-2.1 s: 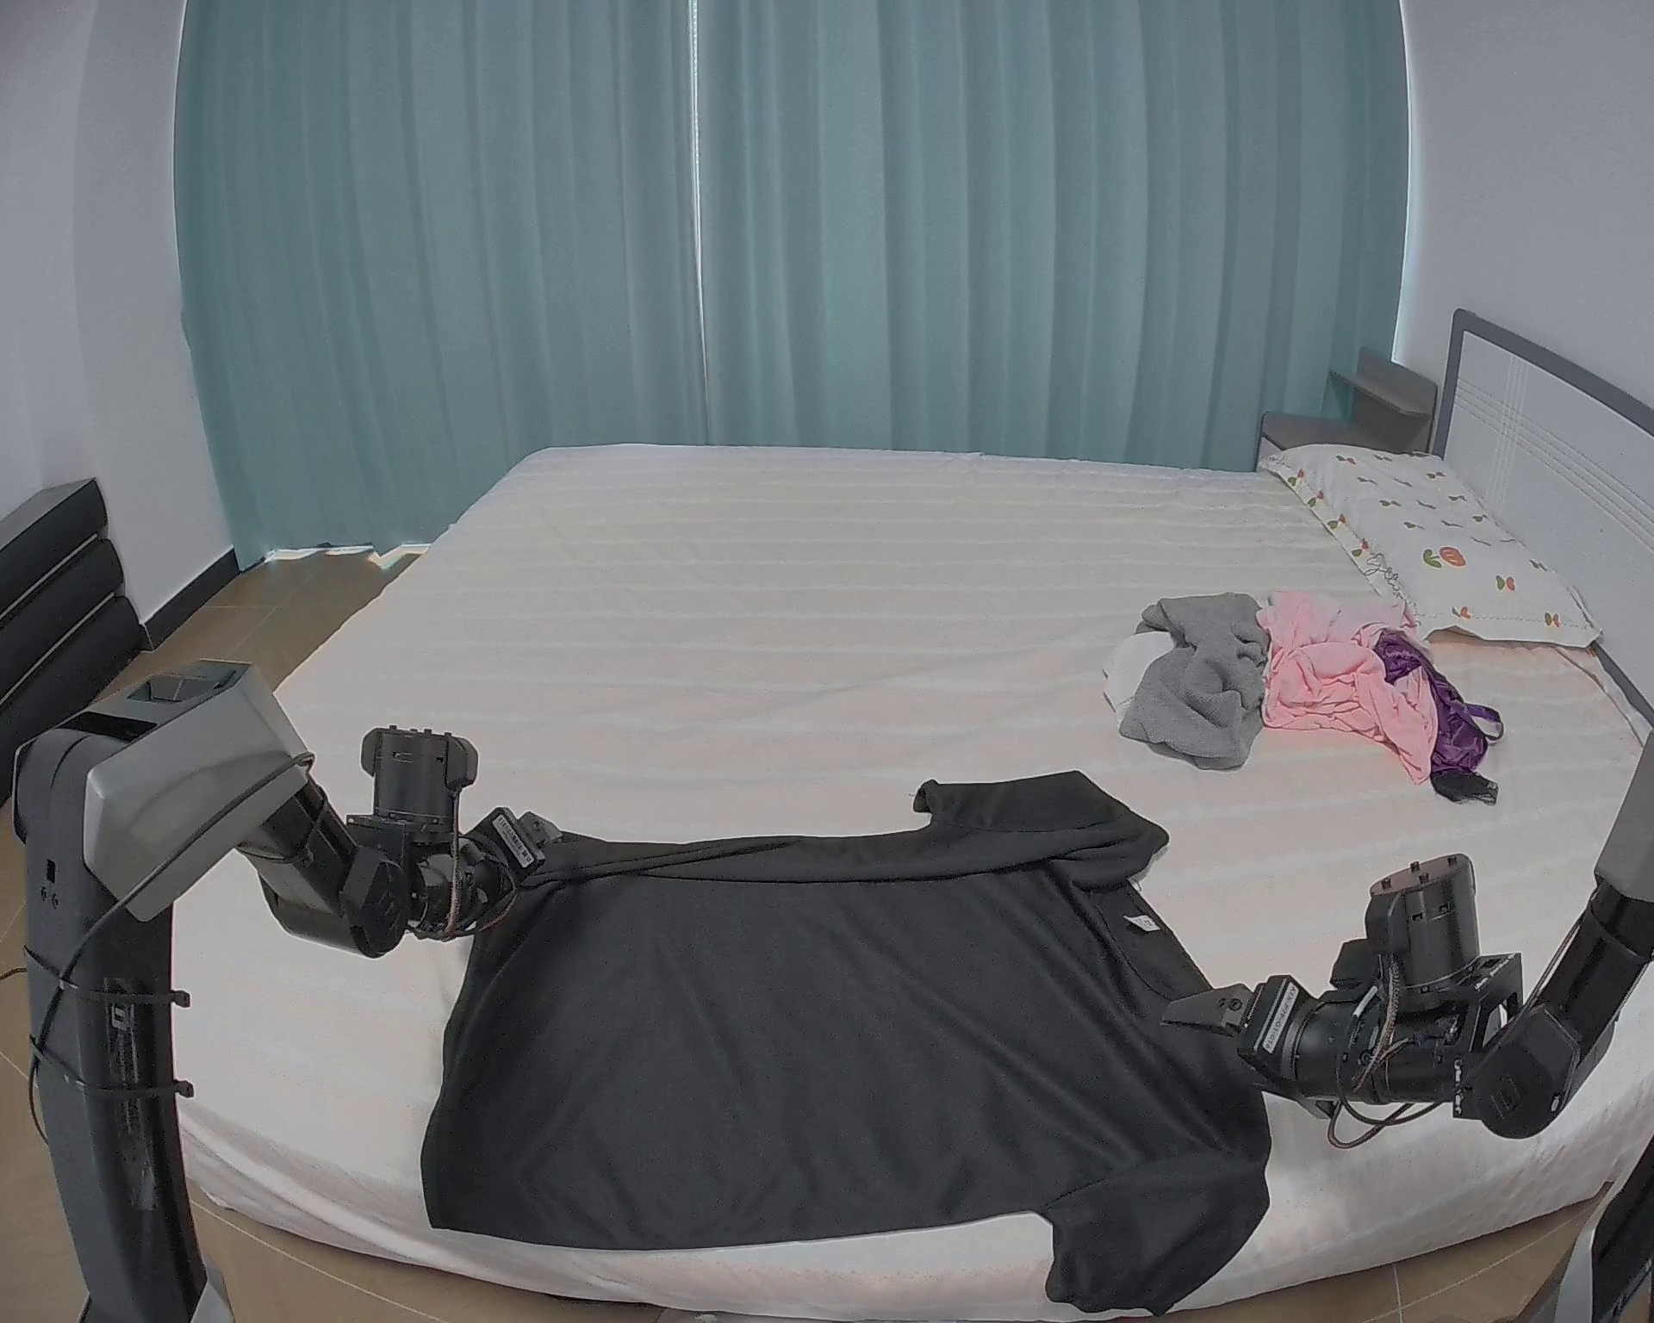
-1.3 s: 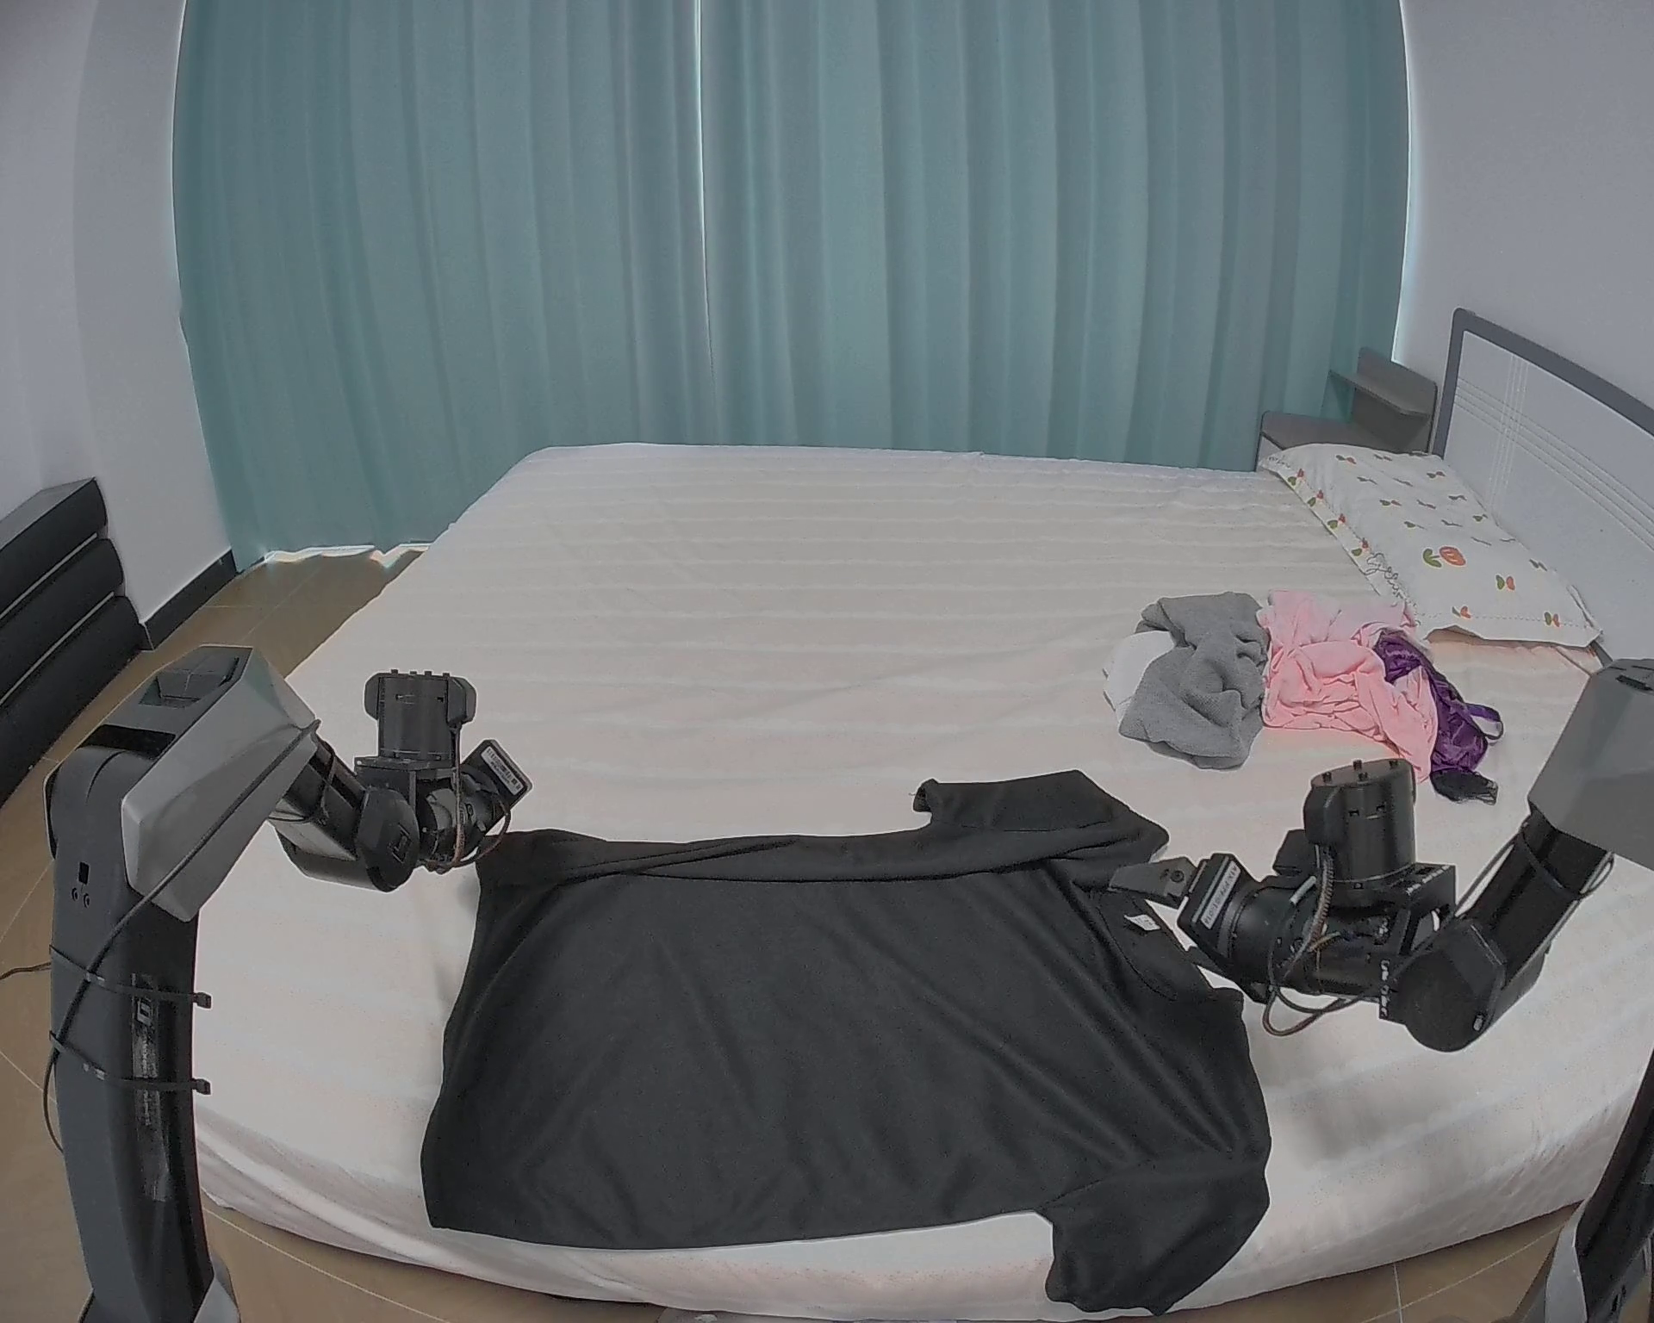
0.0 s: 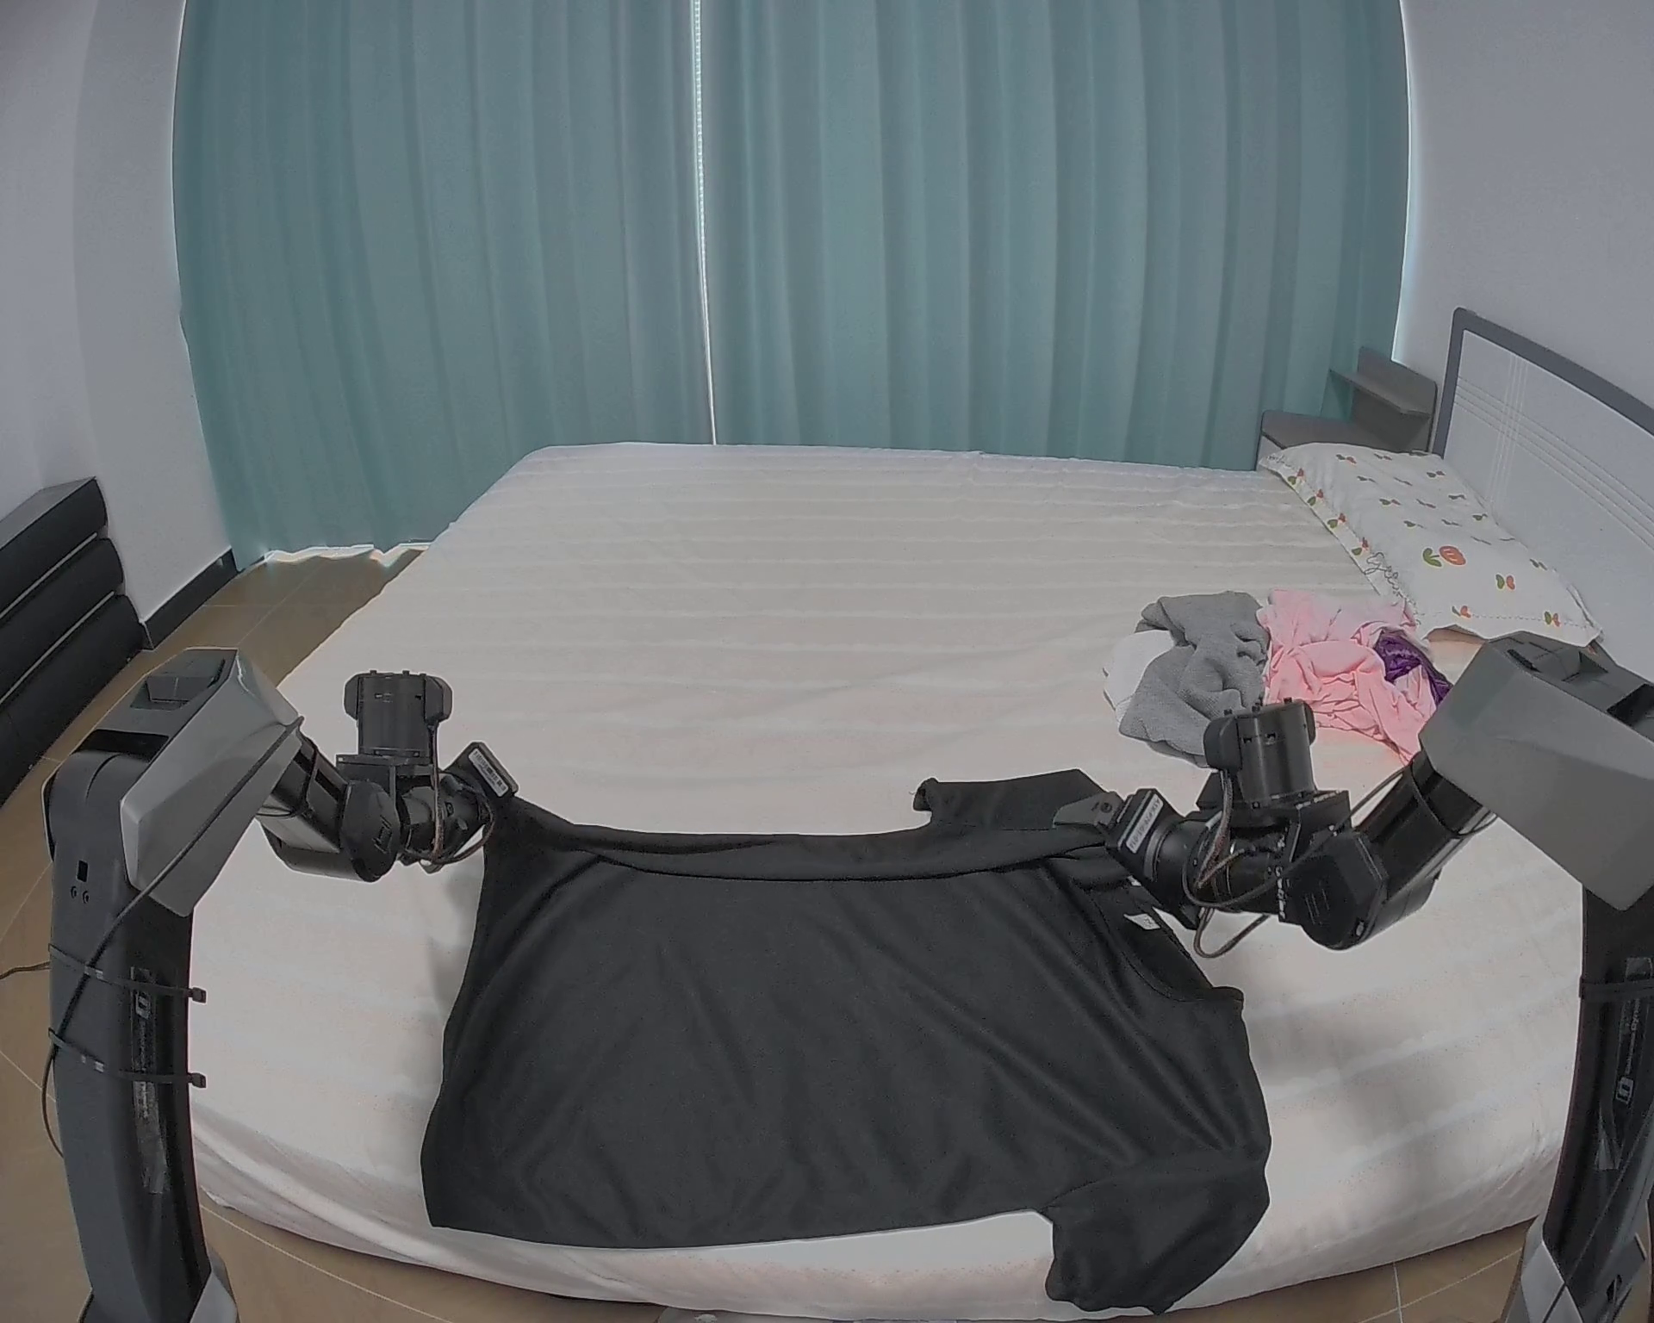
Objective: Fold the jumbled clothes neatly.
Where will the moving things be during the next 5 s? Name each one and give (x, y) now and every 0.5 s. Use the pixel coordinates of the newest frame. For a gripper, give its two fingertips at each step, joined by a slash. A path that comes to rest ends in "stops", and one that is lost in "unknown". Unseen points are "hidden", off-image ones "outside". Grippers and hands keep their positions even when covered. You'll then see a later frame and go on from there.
black T-shirt: (855, 1028) (843, 1016) (844, 1017) (845, 1018) (843, 1016) (843, 1014) (843, 1013) (838, 1004) (835, 961) (838, 964) (841, 981)
robot's left gripper: (490, 801)/(494, 797) (477, 743)/(482, 739) (477, 751)/(481, 747) (478, 767)/(482, 762) (477, 751)/(481, 747) (469, 738)/(473, 733) (460, 749)/(464, 744) (460, 749)/(464, 745) (447, 696)/(451, 692) (467, 730)/(471, 726) (449, 789)/(510, 726)
robot's right gripper: (1066, 821)/(1137, 891) (1067, 754)/(1135, 822) (1067, 744)/(1138, 800) (1073, 775)/(1134, 820) (1116, 765)/(1120, 768) (1100, 750)/(1136, 783) (1067, 771)/(1134, 828) (1105, 778)/(1109, 782) (1149, 677)/(1151, 681) (1142, 699)/(1145, 703) (1102, 724)/(1165, 785)

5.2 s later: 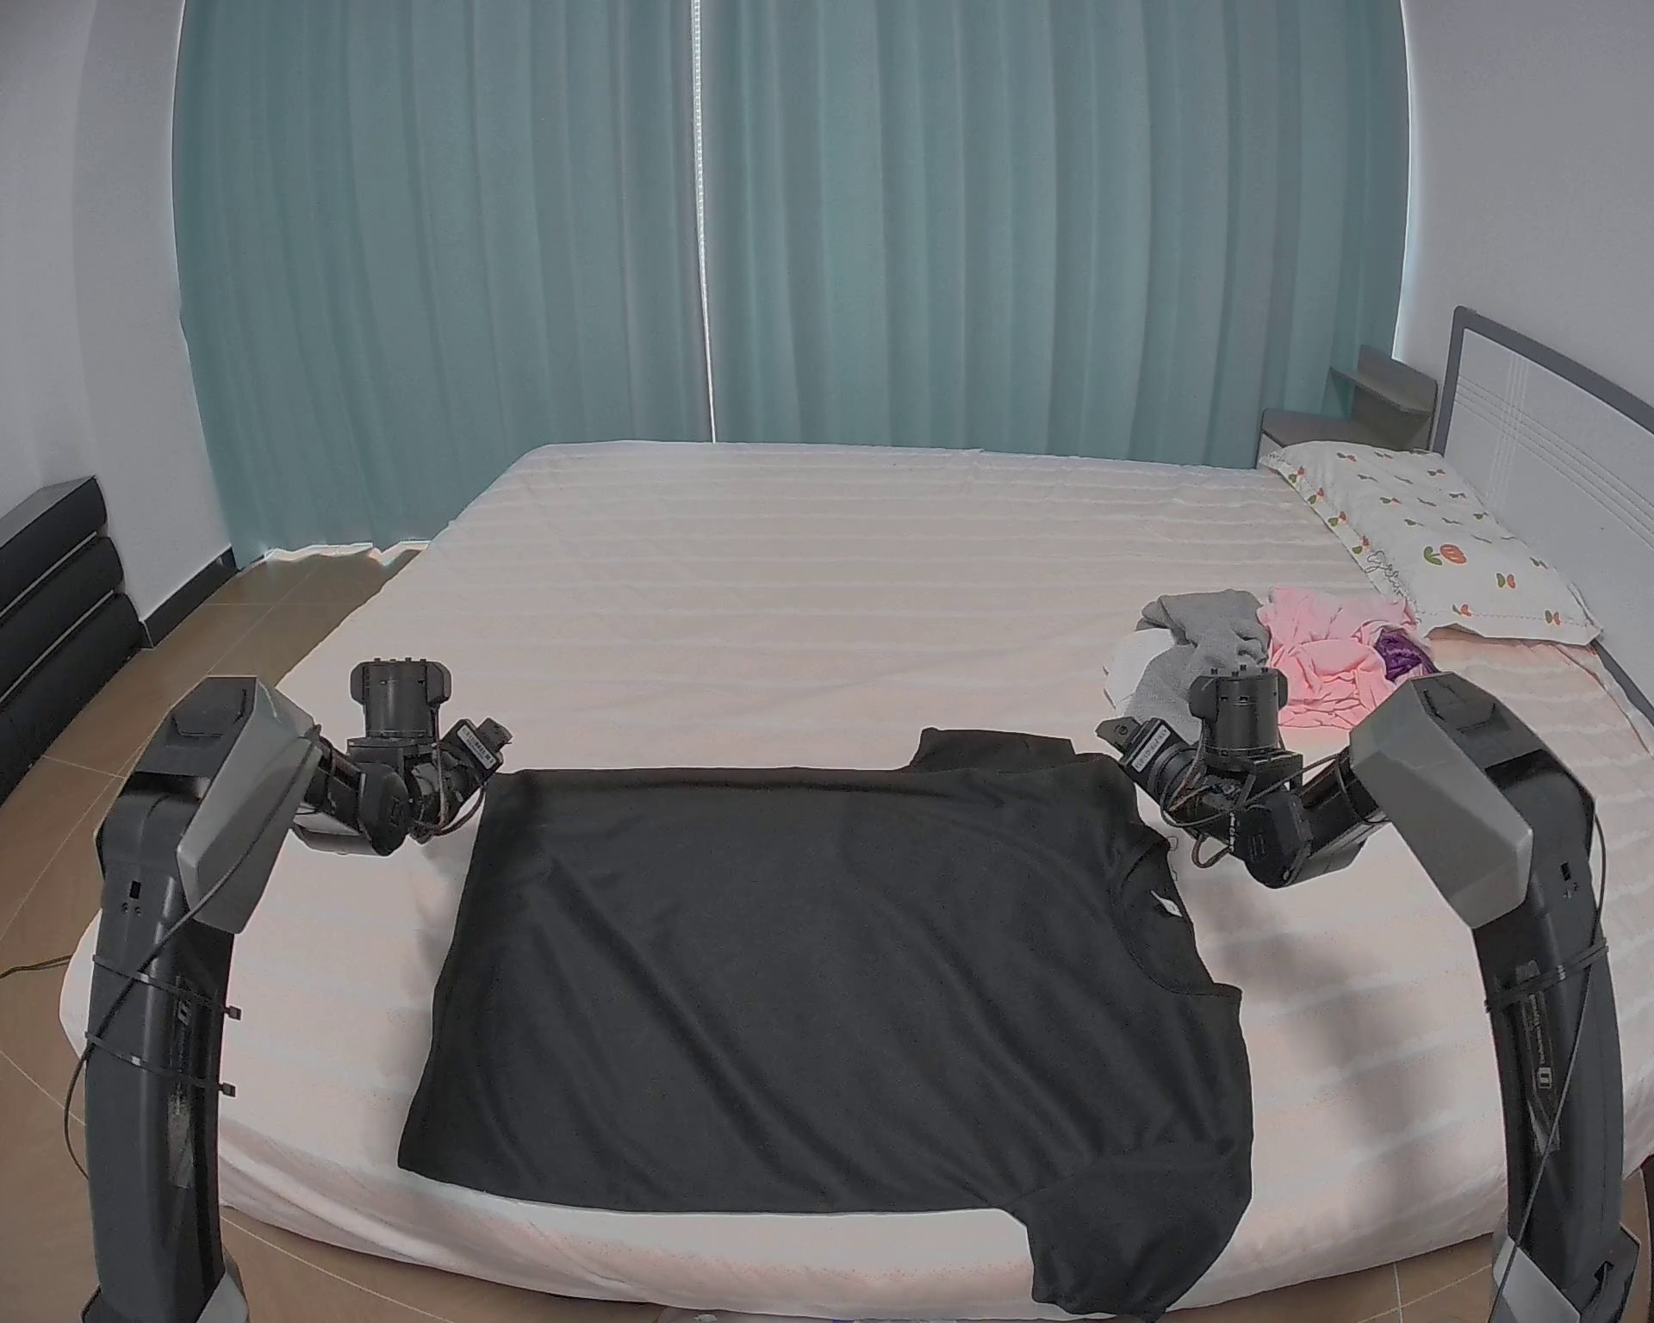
black T-shirt: (843, 987) (843, 987) (843, 969) (843, 943) stops
robot's left gripper: (440, 804)/(504, 738) (402, 873)/(473, 795) (395, 1008)/(466, 916) (401, 1050)/(470, 961) (403, 1078)/(476, 995) (401, 1090)/(474, 1023) (417, 1111)/(472, 1065) (415, 1120)/(420, 1117) stops
robot's right gripper: (1108, 734)/(1171, 797) (1149, 809)/(1215, 881) (1217, 920)/(1278, 992) (1222, 948)/(1283, 1018) (1207, 973)/(1270, 1039) (1202, 985)/(1267, 1050) (1201, 990)/(1266, 1055) (1199, 998)/(1265, 1062) (1170, 1026)/(1243, 1082) (1162, 1030)/(1234, 1084) (1217, 1063)/(1222, 1066)

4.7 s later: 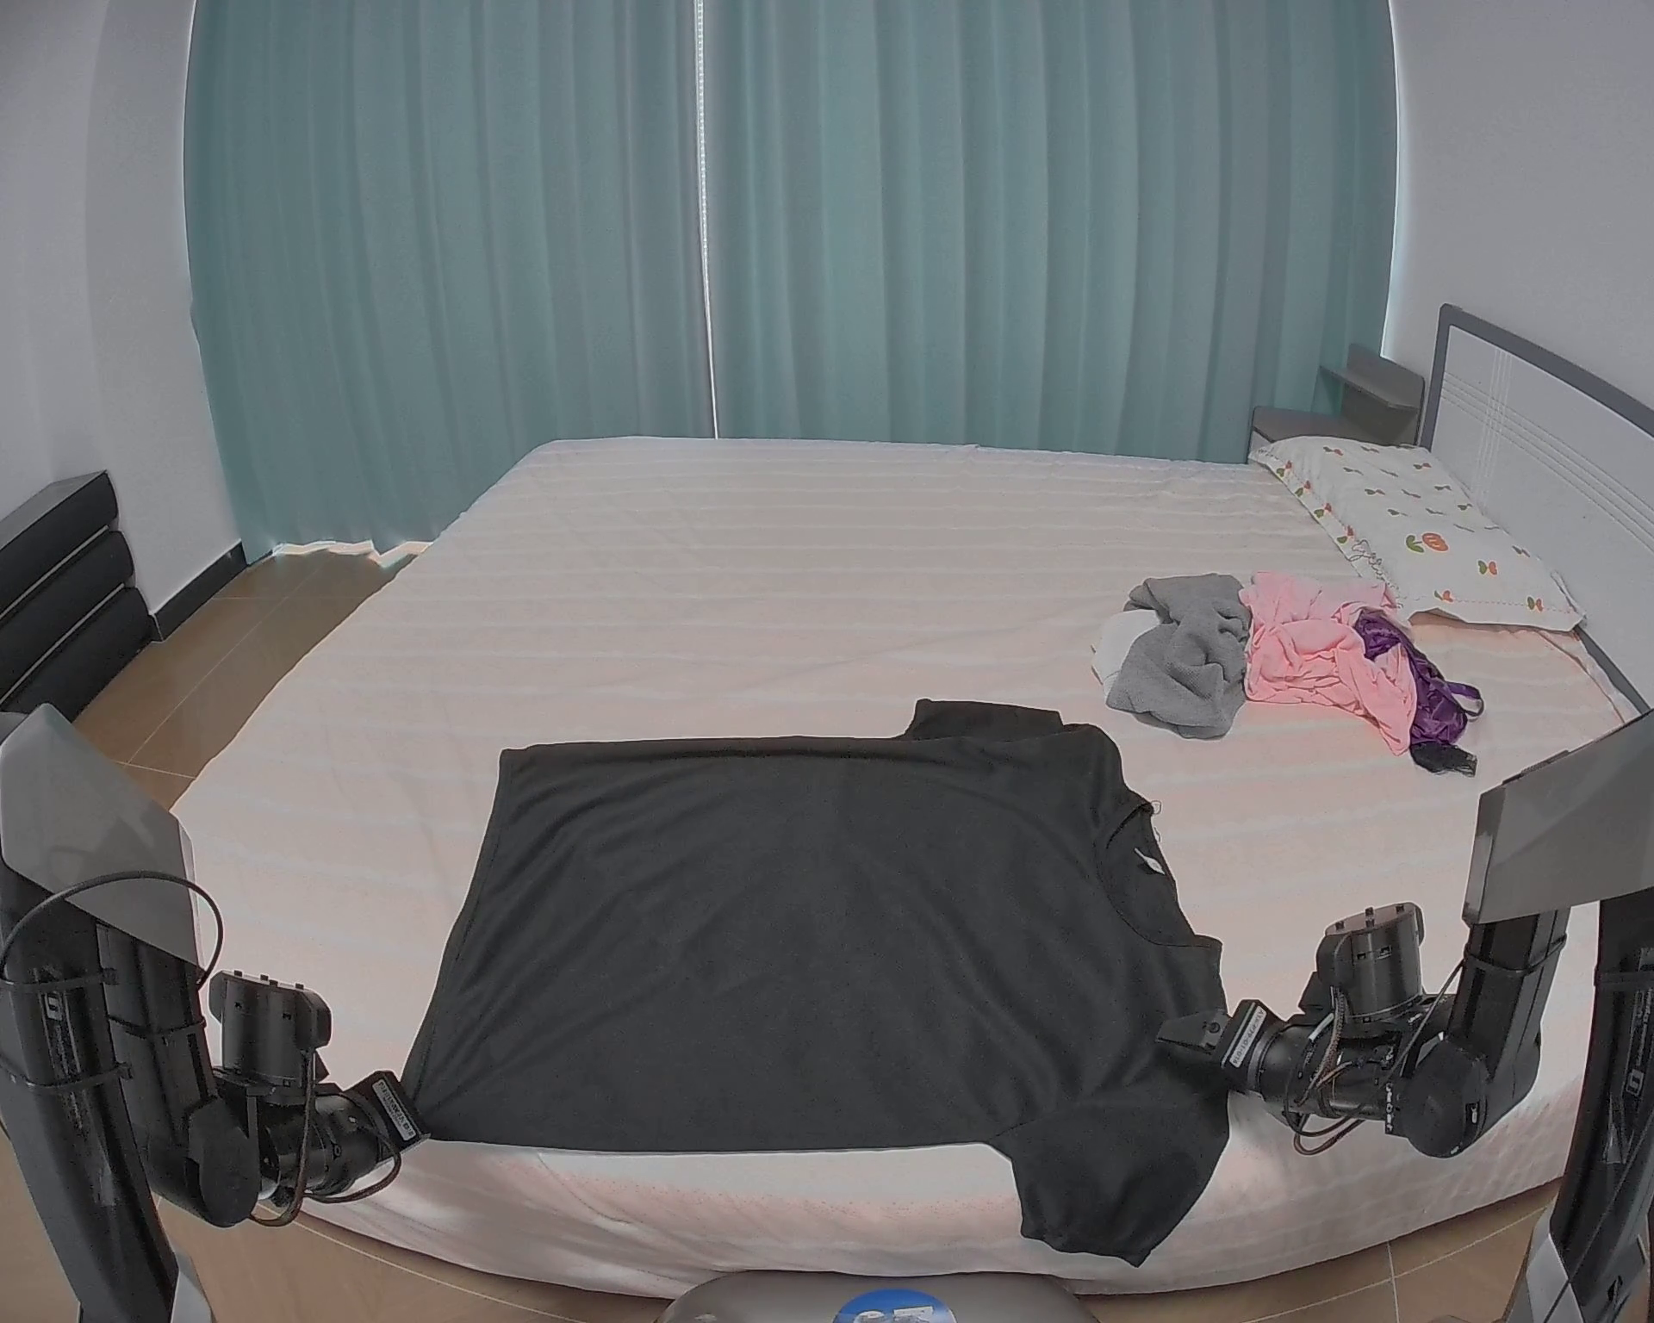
robot's left gripper: (405, 1123)/(411, 1119) (406, 1122)/(412, 1119) (407, 1123)/(413, 1120) (410, 1059)/(416, 1056) (410, 1048)/(415, 1045) (411, 1051)/(416, 1048) (411, 1051)/(416, 1048) (411, 1051)/(416, 1047) (411, 1051)/(416, 1048) (411, 1055)/(416, 1052) (396, 1056)/(402, 1053)
robot's right gripper: (1167, 1032)/(1230, 1081) (1233, 1072)/(1237, 1075) (1245, 1075)/(1250, 1078) (1216, 973)/(1220, 976) (1169, 959)/(1223, 1001) (1172, 1039)/(1236, 1070) (1130, 1051)/(1197, 1075) (1143, 1058)/(1213, 1082) (1160, 1065)/(1200, 1079) (1212, 1074)/(1216, 1075) (1245, 1081)/(1248, 1083)

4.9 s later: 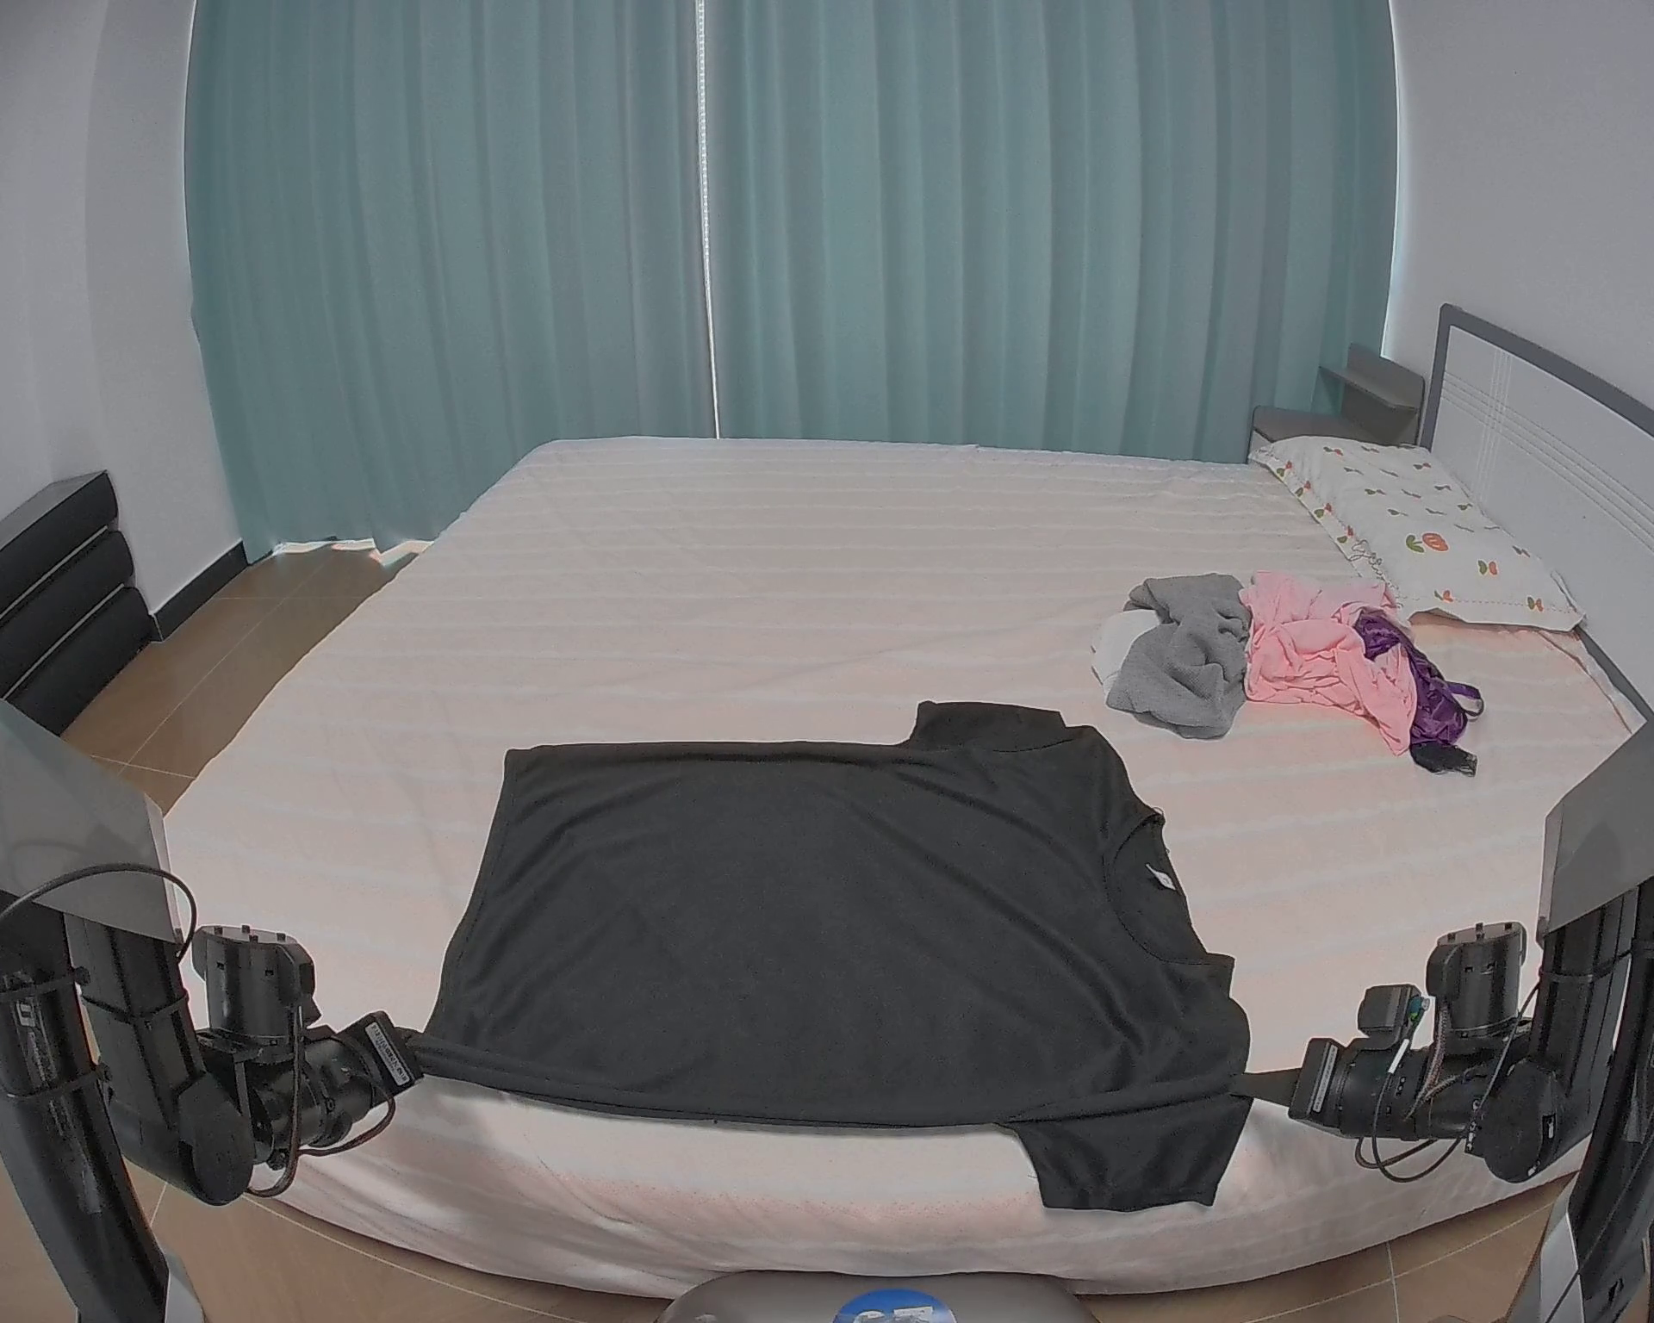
black T-shirt: (848, 935) (848, 941) (848, 955) (850, 988) (851, 1013) (852, 1025) (855, 1008) (852, 991) (848, 975) (845, 961) (845, 959)
robot's left gripper: (399, 1053)/(404, 1050) (386, 1072)/(392, 1070) (383, 1122)/(389, 1121) (369, 1148)/(375, 1148) (356, 1180)/(363, 1181) (345, 1193)/(352, 1194) (344, 1110)/(351, 1110) (347, 1005)/(354, 1004) (364, 993)/(371, 992) (391, 981)/(397, 979) (427, 977)/(434, 975)
robot's right gripper: (1238, 1084)/(1241, 1085) (1255, 1126)/(1258, 1127) (1275, 1141)/(1278, 1141) (1294, 1178)/(1298, 1178) (1315, 1191)/(1319, 1190) (1330, 1205)/(1335, 1204) (1334, 1150)/(1338, 1149) (1325, 1042)/(1329, 1042) (1303, 1003)/(1307, 1004) (1274, 973)/(1278, 974) (1244, 962)/(1248, 964)

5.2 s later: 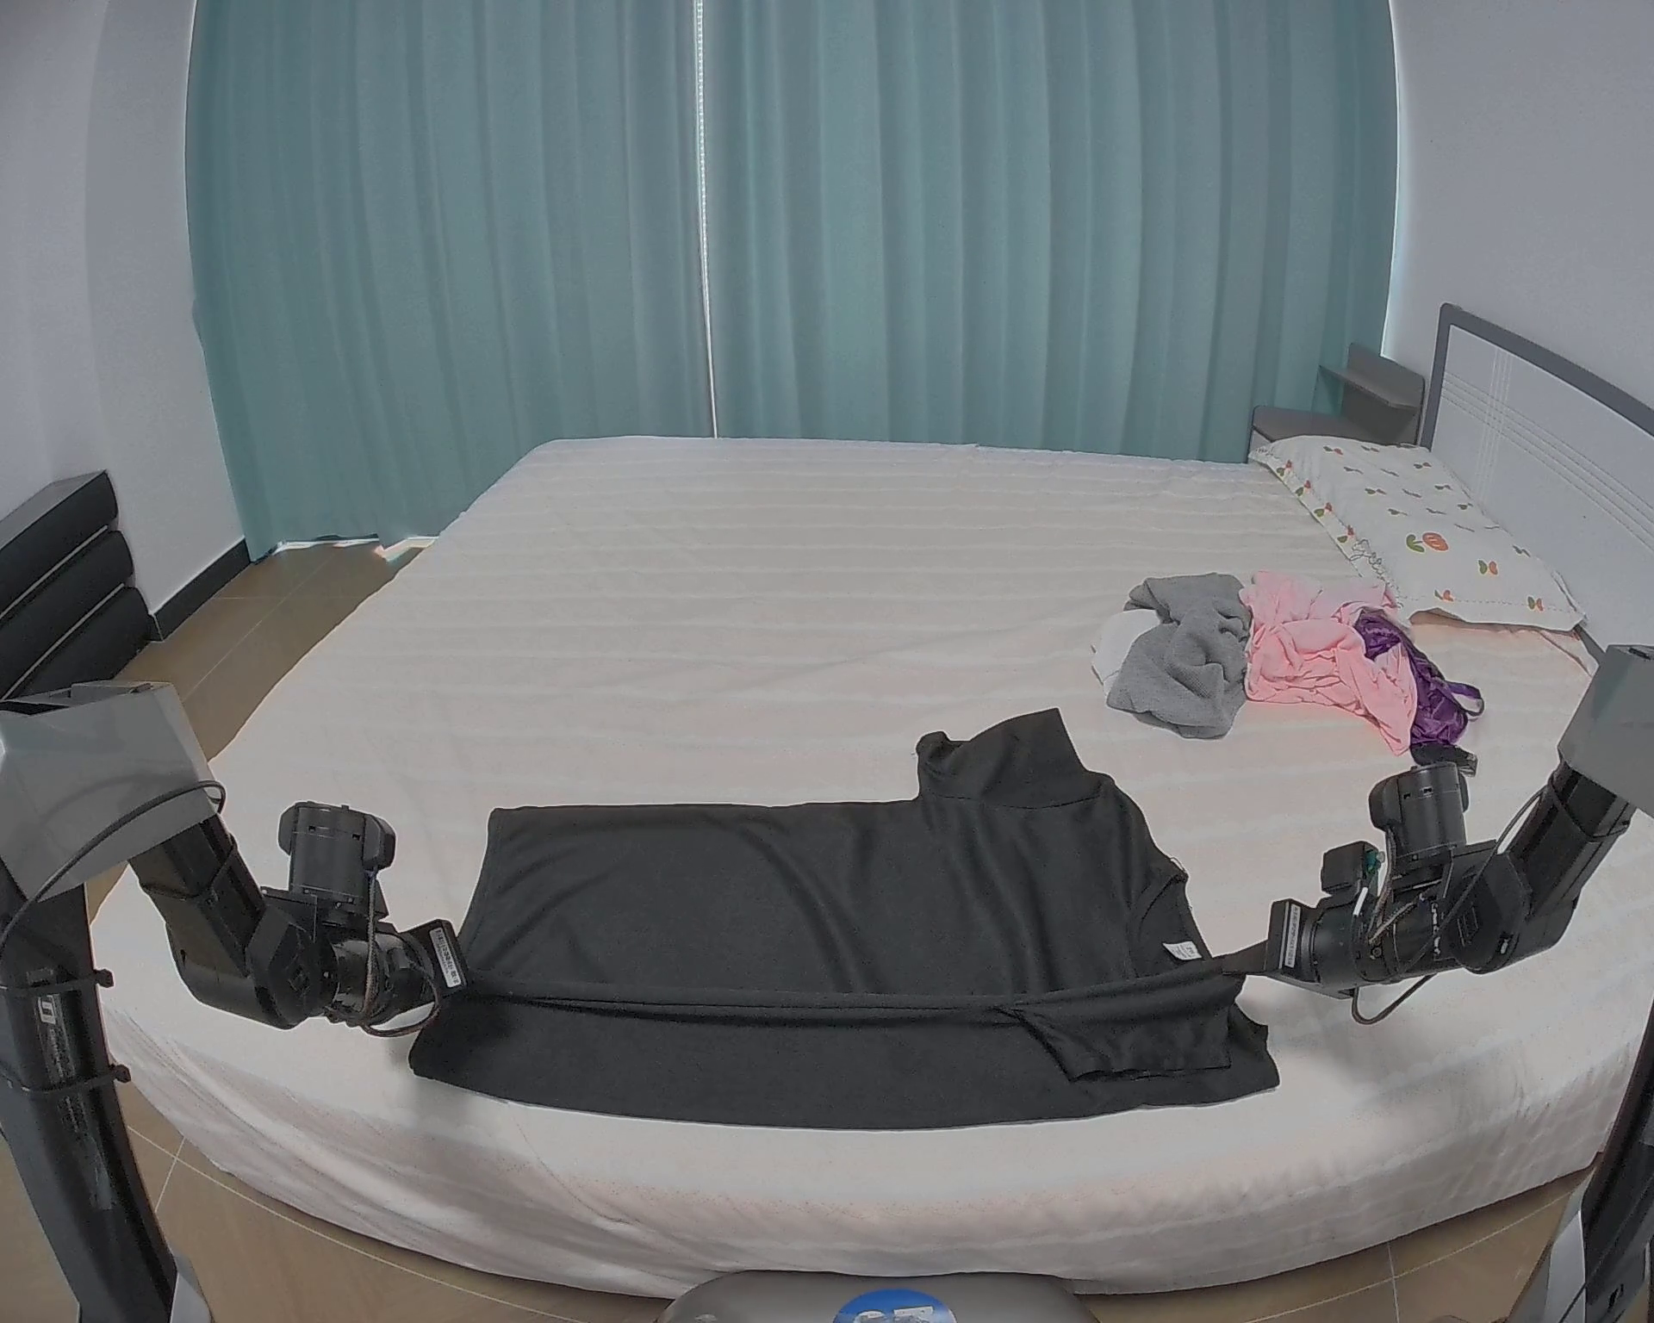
robot's left gripper: (438, 975)/(446, 971) (390, 987)/(483, 948) (350, 1021)/(438, 968) (342, 1027)/(424, 963) (379, 1034)/(465, 971) (455, 1007)/(539, 940) (491, 979)/(570, 903) (474, 957)/(539, 870) (449, 998)/(515, 903) stops
robot's right gripper: (1230, 966)/(1234, 967) (1194, 948)/(1268, 980) (1225, 933)/(1284, 988) (1223, 957)/(1278, 1018) (1209, 974)/(1267, 1032) (1204, 987)/(1263, 1044) (1202, 993)/(1262, 1048) (1200, 988)/(1259, 1042) (1179, 997)/(1245, 1063) (1156, 1007)/(1224, 1079) (1157, 996)/(1224, 1068)

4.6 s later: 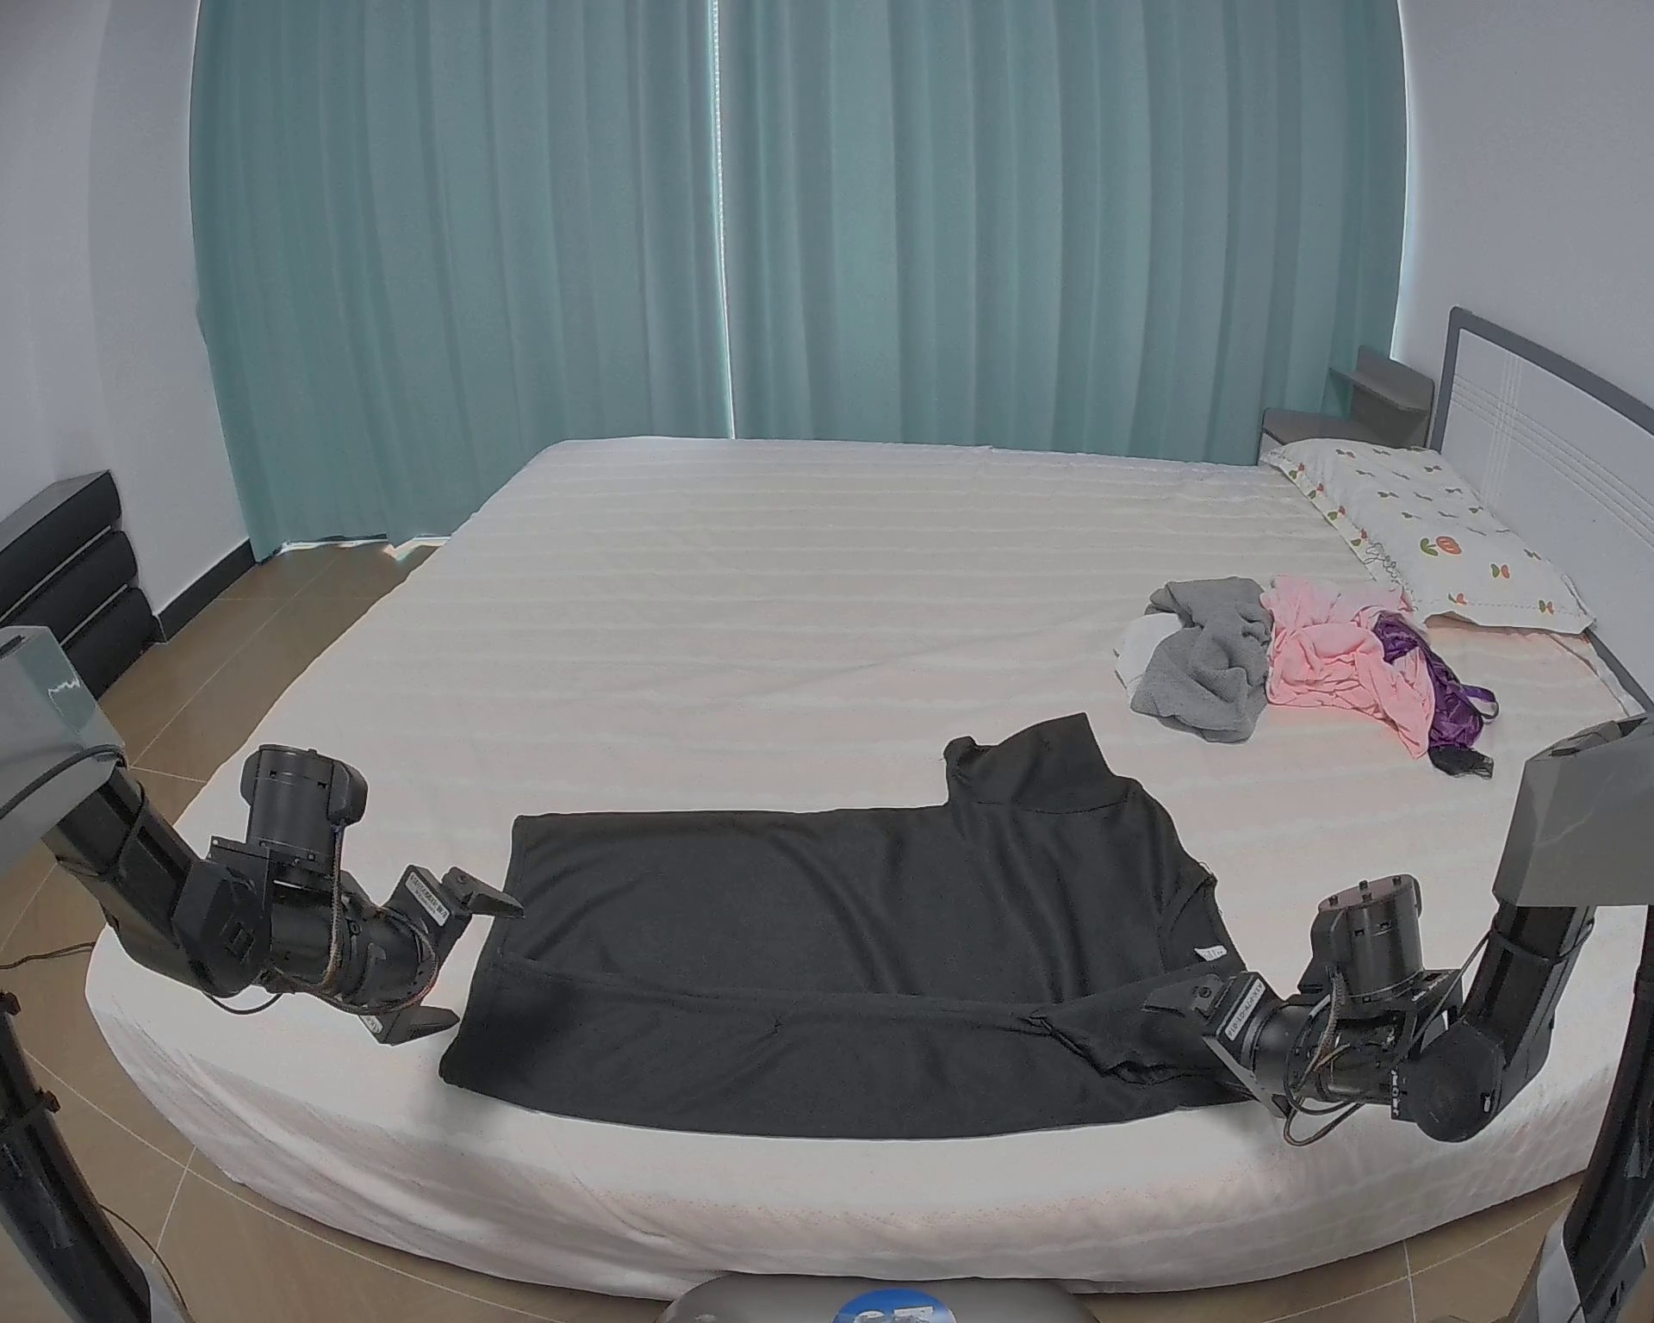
black T-shirt: (873, 966) (873, 966) (873, 966) (873, 966) (873, 966) (873, 966) (873, 966) (874, 973) (875, 990) (876, 1007) (876, 1010)
robot's left gripper: (454, 1012)/(515, 911) (446, 1010)/(506, 909) (446, 1013)/(506, 912) (447, 1013)/(507, 913) (445, 1011)/(505, 910) (447, 1017)/(507, 918) (447, 1018)/(507, 919) (448, 1012)/(507, 912) (447, 1018)/(507, 918) (449, 937)/(510, 839) (466, 847)/(530, 764)
robot's right gripper: (1154, 1004)/(1222, 1075) (1160, 996)/(1227, 1067) (1168, 1004)/(1236, 1079) (1186, 1019)/(1214, 1051) (1206, 1018)/(1210, 1022) (1214, 1032)/(1218, 1037) (1184, 1030)/(1253, 1094) (1209, 977)/(1278, 1056) stops

